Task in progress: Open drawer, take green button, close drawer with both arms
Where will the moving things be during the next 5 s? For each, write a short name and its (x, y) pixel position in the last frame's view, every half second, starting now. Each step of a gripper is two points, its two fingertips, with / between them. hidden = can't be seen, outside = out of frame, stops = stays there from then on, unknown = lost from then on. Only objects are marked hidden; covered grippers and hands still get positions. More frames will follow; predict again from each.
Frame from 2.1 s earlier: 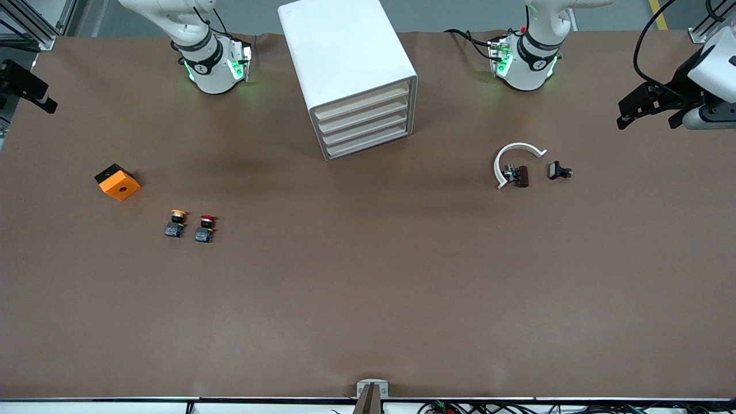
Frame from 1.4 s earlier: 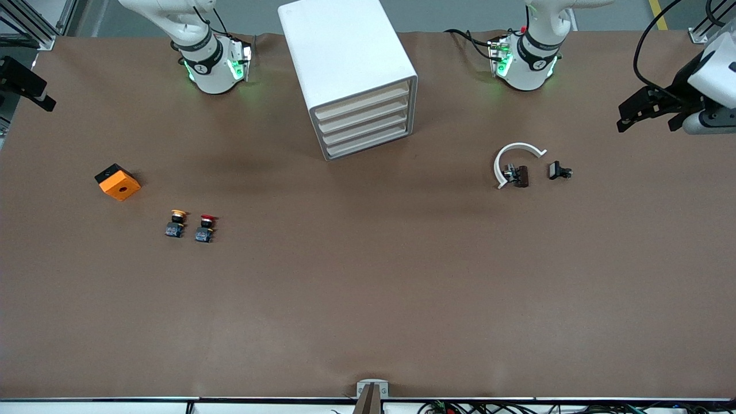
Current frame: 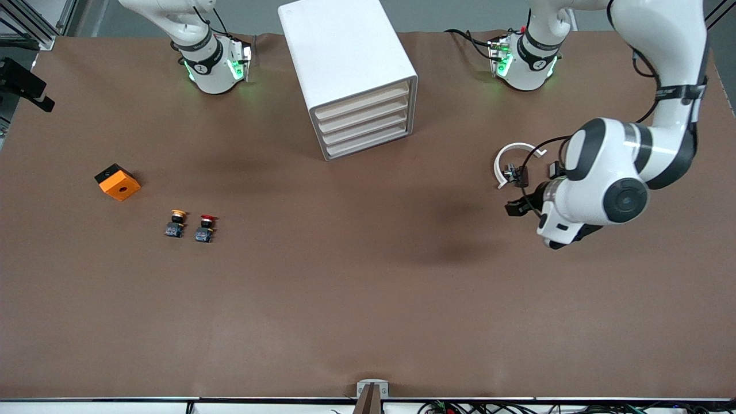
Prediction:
robot's left gripper: (513, 201)/(544, 186) (473, 209)/(494, 183) (443, 186)/(456, 157) (424, 164)/(430, 138) (413, 154)/(414, 131) (405, 142)/(406, 121) (400, 129)/(400, 117) (397, 124)/(398, 113) (394, 113)/(394, 108) (394, 111)/(394, 109) (396, 118)/(396, 115)

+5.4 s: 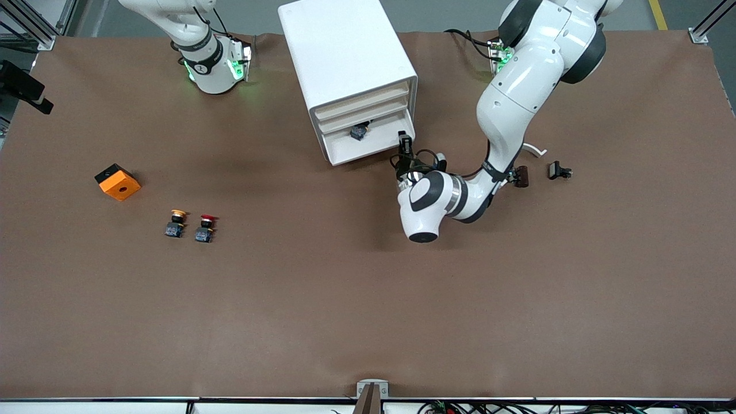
white drawer: (365, 125) (368, 134) (372, 143) (375, 152) stops
green button: (361, 128) (365, 136) (369, 145) (373, 153) stops
robot's left gripper: (401, 132)/(401, 129) (406, 143)/(406, 140) (412, 152)/(411, 149) (413, 158)/(413, 154) (414, 166)/(414, 149) (415, 174)/(416, 152) (422, 185)/(429, 159) (429, 198)/(443, 170) (436, 204)/(455, 173) (431, 212)/(457, 185) (420, 209)/(449, 190)
robot's right gripper: (1, 105)/(49, 110) (24, 136)/(69, 141) (38, 155)/(81, 160) (68, 159)/(109, 168) (157, 154)/(194, 166) (255, 139)/(289, 154) (319, 144)/(350, 159) (343, 148)/(373, 161) (353, 154)/(380, 168) stops

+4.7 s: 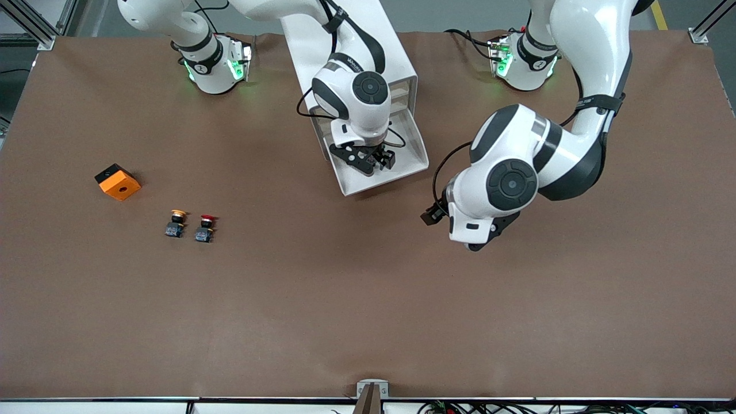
white drawer: (375, 152) (375, 152) (375, 152) (375, 152) (375, 152) (375, 152) (373, 147) (370, 139) (367, 132) (363, 121) (361, 114)
green button: (373, 153) (373, 153) (373, 155) (368, 167) (309, 185) (263, 205) (249, 216) (243, 220) (238, 225) stops
robot's left gripper: (431, 212)/(458, 188) (416, 209)/(444, 192) (416, 204)/(444, 190) (415, 207)/(443, 195) (405, 204)/(433, 194) (388, 201)/(416, 192) (379, 196)/(408, 188) (372, 186)/(400, 177) (368, 169)/(395, 158) (361, 159)/(387, 147) (353, 151)/(379, 138)
robot's right gripper: (355, 152)/(381, 167) (358, 152)/(382, 166) (367, 158)/(378, 165) (357, 168)/(369, 175) (295, 188)/(309, 194) (247, 211)/(262, 216) (235, 226)/(248, 228) (228, 227)/(241, 229) (226, 232)/(238, 233) stops

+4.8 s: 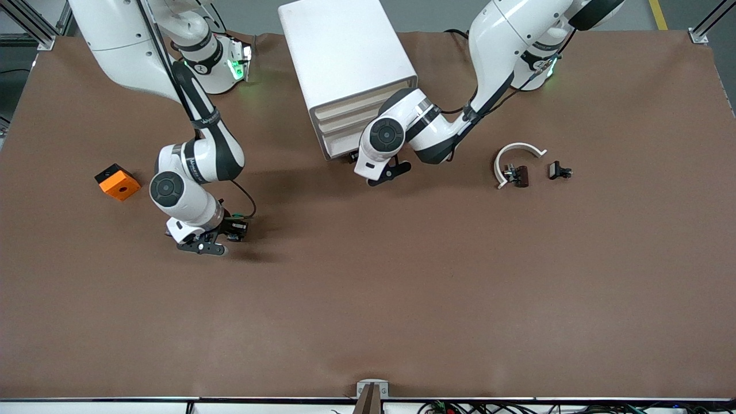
robot's left gripper: (357, 155)/(383, 142) (350, 148)/(375, 134) (348, 147)/(373, 133) (348, 147)/(373, 133) (365, 173)/(389, 156) (425, 204)/(449, 185) (511, 186)/(544, 177) (579, 159)/(618, 159) (604, 135)/(647, 137) (606, 130)/(649, 135) (617, 128)/(664, 133)
robot's right gripper: (228, 233)/(240, 235) (229, 233)/(241, 235) (221, 234)/(242, 237) (190, 224)/(222, 228) (126, 195)/(161, 196) (71, 168)/(111, 170) (44, 154)/(85, 156) (18, 151)/(62, 155) outside/(43, 141) outside/(39, 130) outside/(45, 110)

